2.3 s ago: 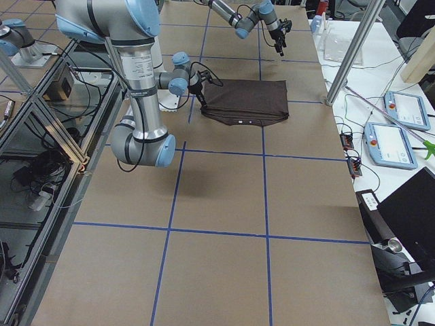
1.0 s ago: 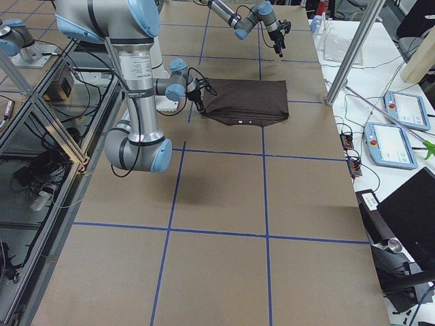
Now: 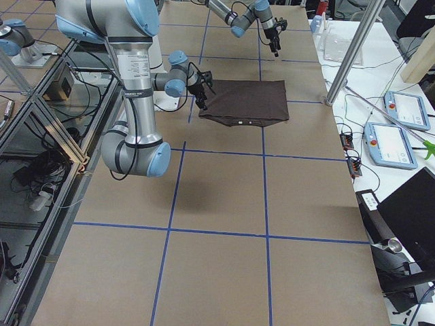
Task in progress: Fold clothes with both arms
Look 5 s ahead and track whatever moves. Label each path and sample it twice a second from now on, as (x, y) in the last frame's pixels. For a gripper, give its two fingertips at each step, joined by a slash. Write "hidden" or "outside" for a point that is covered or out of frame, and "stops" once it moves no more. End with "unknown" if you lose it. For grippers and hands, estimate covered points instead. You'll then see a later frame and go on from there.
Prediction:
robot's left gripper: (278, 51)/(276, 58) (247, 57)/(246, 60) (220, 69)/(222, 70) (210, 77)/(212, 77) (208, 79)/(209, 79) (206, 80)/(208, 80) stops
robot's right gripper: (206, 100)/(206, 109) (208, 98)/(207, 113) (212, 100)/(210, 116) stops

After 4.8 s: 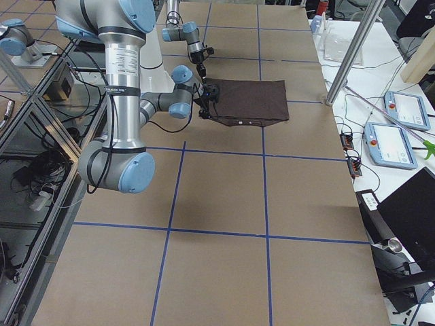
robot's left gripper: (204, 84)/(205, 84) (206, 82)/(206, 82) (206, 82)/(206, 82) (205, 81)/(206, 81) (205, 81)/(205, 81) (205, 81)/(205, 81) (205, 81)/(205, 81) (205, 81)/(205, 81) (205, 81)/(205, 81) (205, 79)/(205, 79) (199, 59)/(199, 59)
robot's right gripper: (213, 102)/(211, 117) (213, 102)/(211, 117) (218, 98)/(212, 111) (217, 101)/(210, 112) (213, 107)/(208, 117) (211, 109)/(207, 117) (210, 112)/(206, 118) (210, 112)/(207, 118) (210, 113)/(209, 114) (211, 110)/(211, 110) (206, 88)/(206, 89)

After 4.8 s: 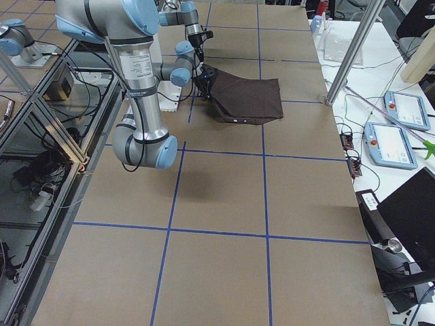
dark brown shirt: (243, 98) (232, 97) (226, 98) (230, 97) (232, 97) (233, 98) (234, 98) stops
robot's left gripper: (203, 70)/(203, 70) (197, 49)/(197, 49) (217, 56)/(217, 56) (238, 63)/(238, 64) (247, 74)/(247, 74) (247, 76)/(247, 76) (244, 73)/(245, 76) (242, 67)/(242, 73) stops
robot's right gripper: (211, 99)/(211, 99) (201, 83)/(201, 84) (211, 91)/(211, 92) (230, 96)/(230, 96) (240, 104)/(240, 105) (244, 108)/(244, 108) (247, 101)/(244, 108) (239, 91)/(236, 102) (237, 97)/(235, 108) (249, 105)/(247, 115) (272, 111)/(270, 121)

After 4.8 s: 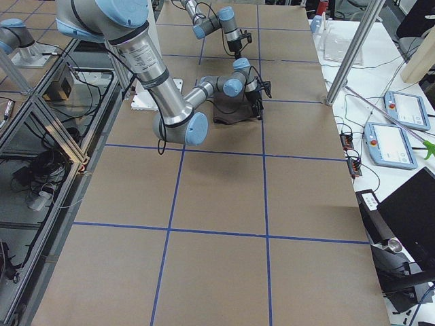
robot's left gripper: (241, 67)/(242, 72) (241, 70)/(242, 76) (247, 77)/(249, 84) (257, 70)/(259, 78) (263, 62)/(264, 71) (260, 47)/(258, 56) (255, 6)/(250, 16) outside outside outside outside
robot's right gripper: (262, 110)/(261, 120) (276, 106)/(275, 118) (275, 103)/(273, 115) (274, 105)/(273, 117) (274, 106)/(273, 118) (271, 108)/(270, 121) (251, 134)/(255, 149) (224, 190)/(227, 211) (202, 211)/(202, 236) (197, 213)/(197, 238) (197, 214)/(196, 239)

